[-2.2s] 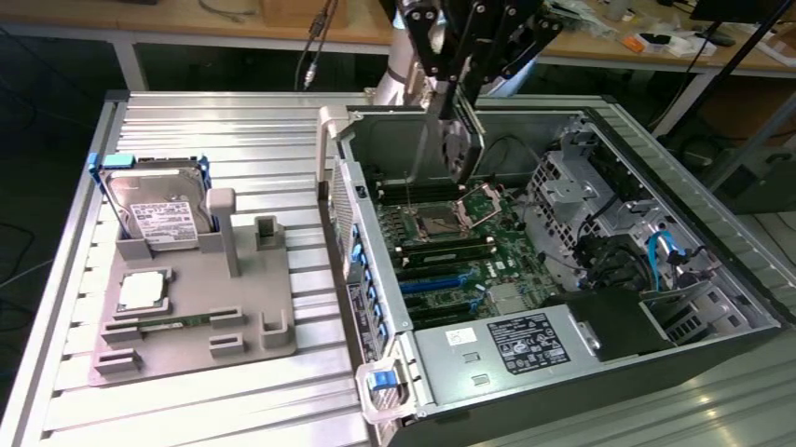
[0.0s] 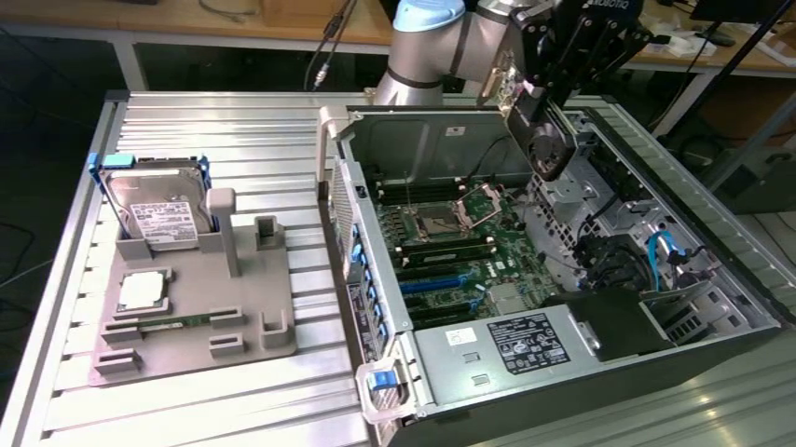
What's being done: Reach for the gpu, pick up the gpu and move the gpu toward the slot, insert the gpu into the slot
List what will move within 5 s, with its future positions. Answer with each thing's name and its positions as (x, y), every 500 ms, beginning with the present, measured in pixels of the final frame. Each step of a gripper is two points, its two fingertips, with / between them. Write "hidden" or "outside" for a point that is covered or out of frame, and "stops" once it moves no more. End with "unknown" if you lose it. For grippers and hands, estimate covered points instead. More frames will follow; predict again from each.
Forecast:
graphics card: (534, 123) (533, 123) (529, 124) (524, 126) (519, 129) (516, 133) (514, 137) (511, 141) (508, 144) (506, 148) (504, 151)
gripper: (546, 114)/(531, 114) (546, 114)/(532, 115) (543, 117)/(530, 119) (540, 121)/(528, 124) (536, 125)/(527, 130) (532, 132)/(524, 138) (528, 138)/(522, 144) (528, 139)/(523, 146) (526, 140)/(523, 148) (524, 143)/(522, 152) (521, 146)/(522, 156)

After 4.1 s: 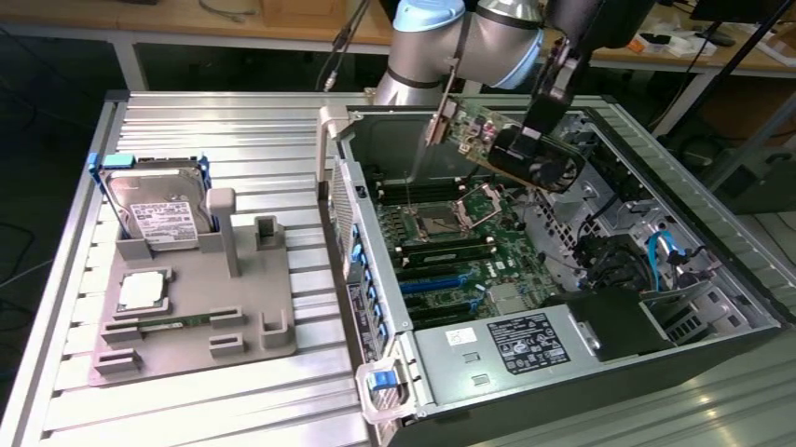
graphics card: (507, 145) (505, 149) (503, 152) (501, 156) (499, 160) (498, 165) (496, 170) (495, 177) (494, 184) (493, 191) (492, 200)
gripper: (526, 140)/(523, 149) (523, 144)/(522, 153) (521, 147)/(522, 156) (519, 148)/(522, 158) (518, 150)/(521, 161) (517, 155)/(521, 165) (516, 161)/(520, 171) (514, 163)/(520, 174) (512, 167)/(519, 177) (511, 172)/(519, 183) (511, 182)/(519, 193)

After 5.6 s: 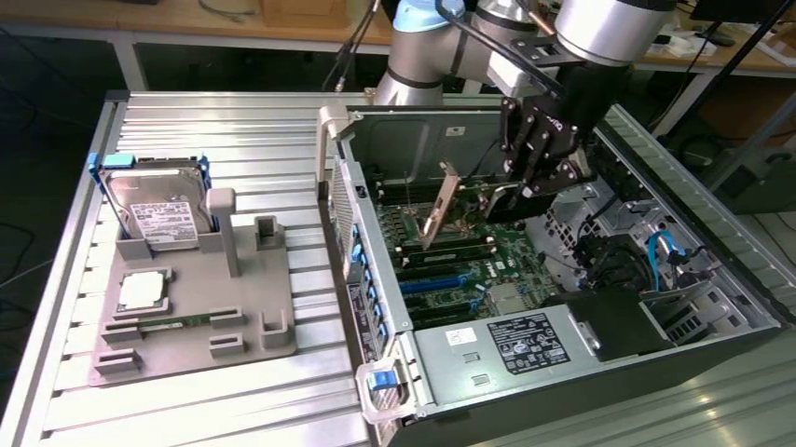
graphics card: (489, 210) (487, 215) (484, 221) (481, 227) (477, 232) (474, 236) (472, 240) (470, 245) (469, 248) stops
gripper: (509, 192)/(516, 202) (507, 197)/(515, 208) (503, 205)/(510, 215) (499, 211)/(506, 221) (496, 217)/(502, 227) (493, 223)/(499, 234) (492, 226)/(497, 237) (491, 230)/(497, 241) (490, 236)/(496, 246) stops

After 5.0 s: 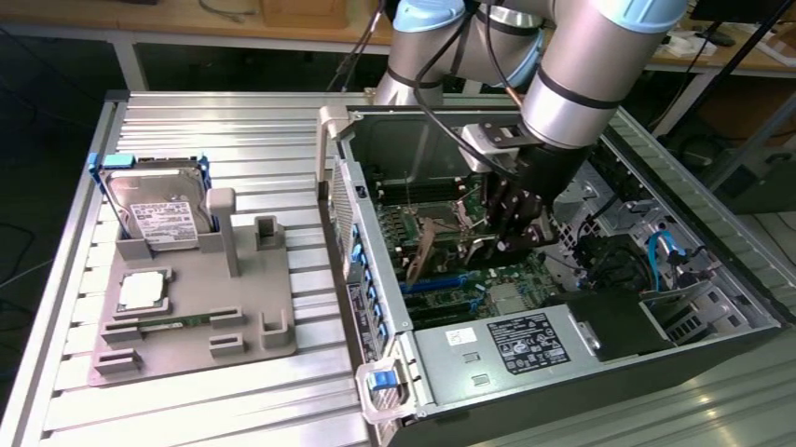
graphics card: (468, 253) (463, 254) (458, 254) (454, 254) stops
gripper: (488, 242)/(494, 252) (484, 246)/(489, 257) (474, 249)/(480, 259) (467, 243)/(472, 253) stops

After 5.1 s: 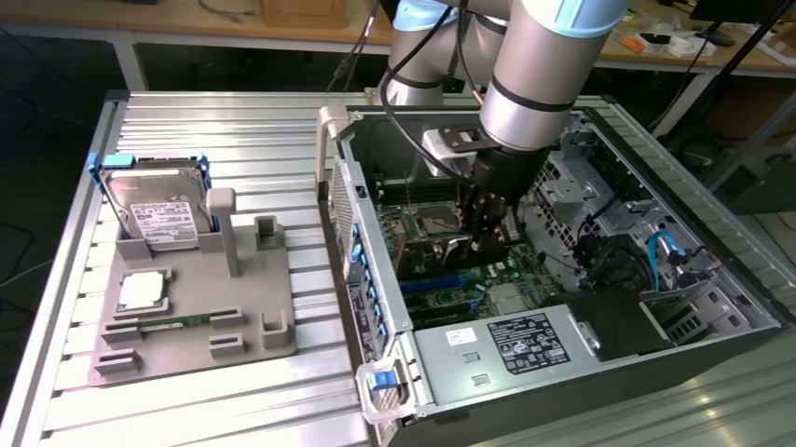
graphics card: (448, 255) (446, 257) (445, 258) (442, 258) (439, 260) (436, 261) (434, 262) stops
gripper: (466, 242)/(471, 252) (464, 244)/(470, 255) (463, 246)/(468, 256) (459, 247)/(464, 257) (456, 248)/(461, 259) (453, 251)/(458, 261) (450, 253)/(455, 263) (446, 254)/(451, 265) stops

